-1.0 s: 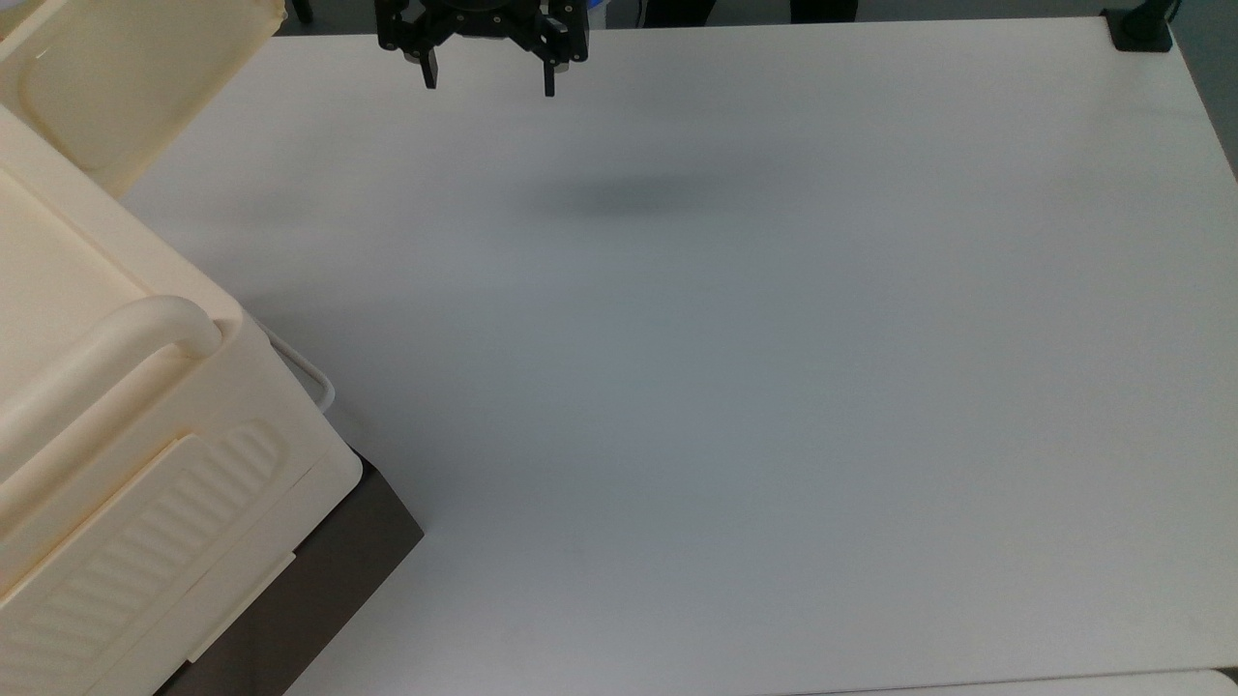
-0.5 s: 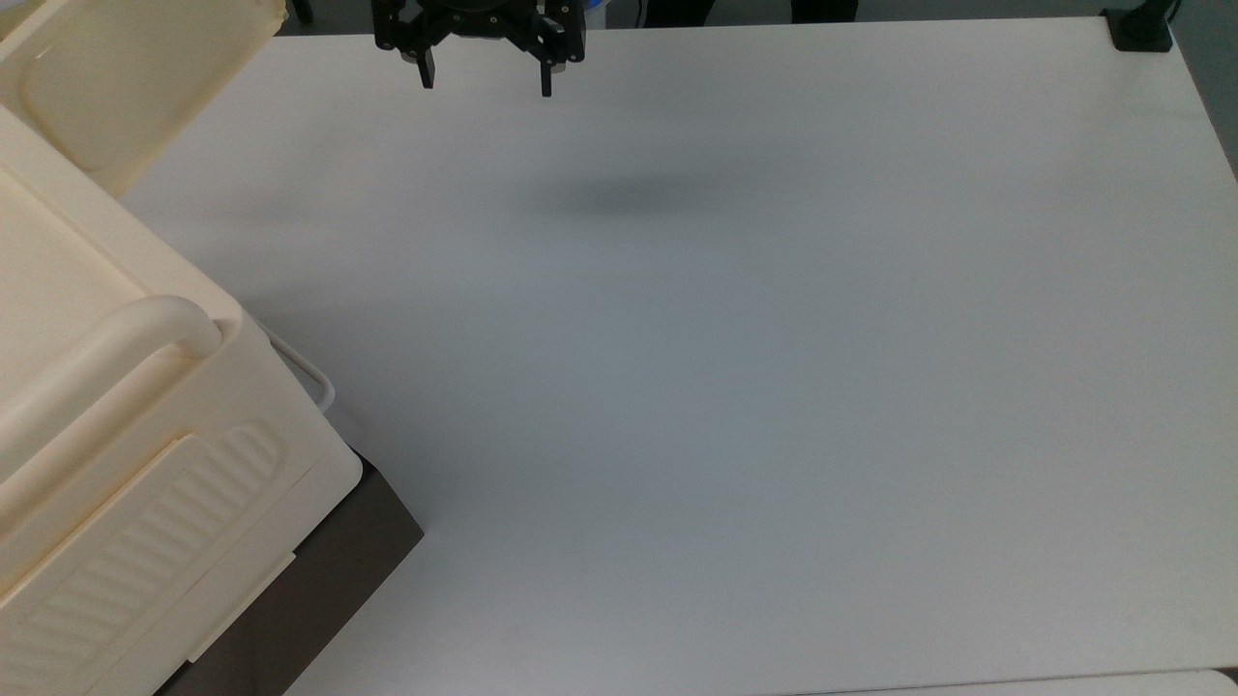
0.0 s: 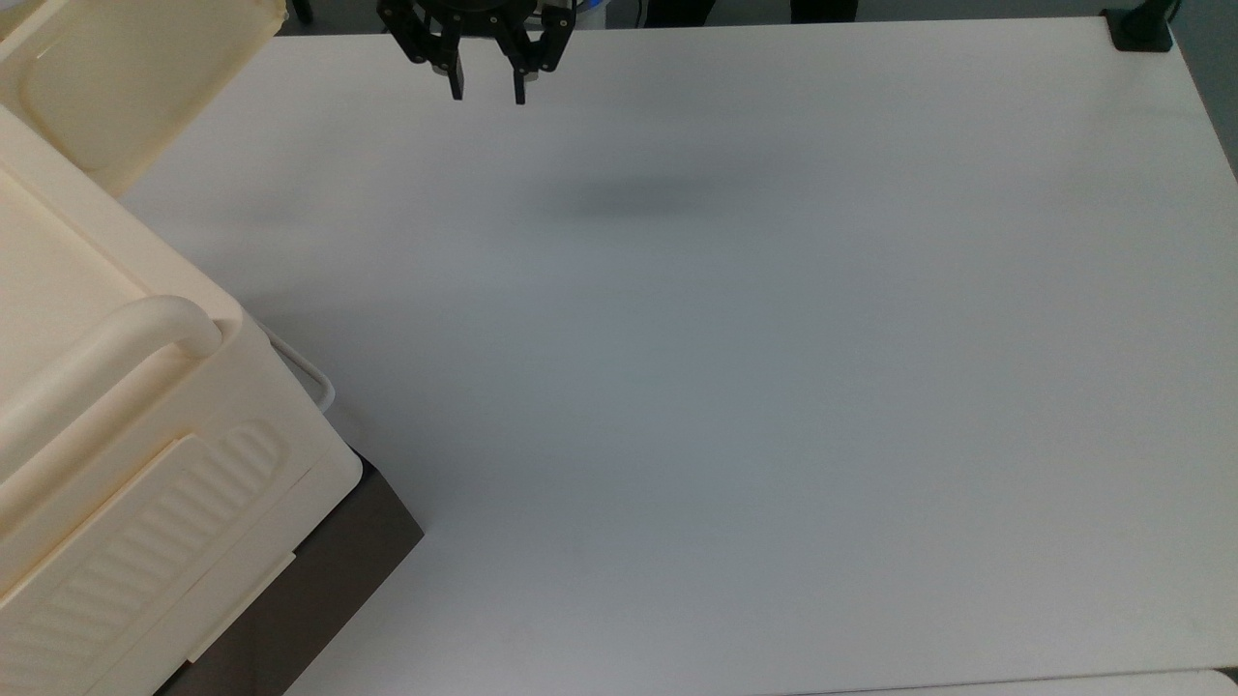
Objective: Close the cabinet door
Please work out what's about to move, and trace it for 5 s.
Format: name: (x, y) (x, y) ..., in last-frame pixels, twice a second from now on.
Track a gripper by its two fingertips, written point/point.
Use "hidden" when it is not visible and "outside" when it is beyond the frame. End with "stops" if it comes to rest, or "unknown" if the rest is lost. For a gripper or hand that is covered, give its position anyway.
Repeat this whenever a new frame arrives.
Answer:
cream cabinet door: (135, 73) (135, 73) (135, 73) (135, 73) (135, 73) (135, 73) (135, 73) (185, 102) (195, 186) (162, 266) (159, 268)
gripper: (460, 88)/(523, 93) (491, 93)/(492, 93) (443, 18)/(444, 18) outside outside outside outside outside (175, 133)/(176, 133) (138, 159)/(139, 159) (105, 203)/(106, 204)

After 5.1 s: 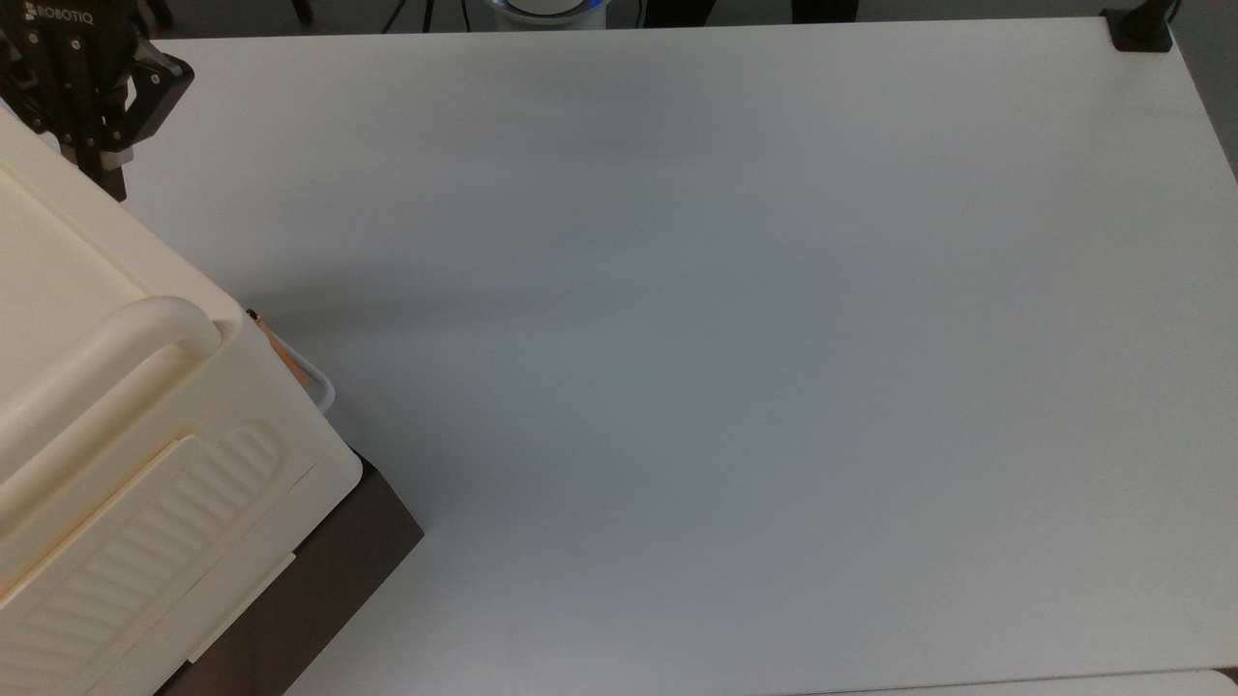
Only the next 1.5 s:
gripper: (105, 204)/(106, 204) (253, 236)/(254, 236) (450, 151)/(454, 151) (456, 58)/(521, 57)

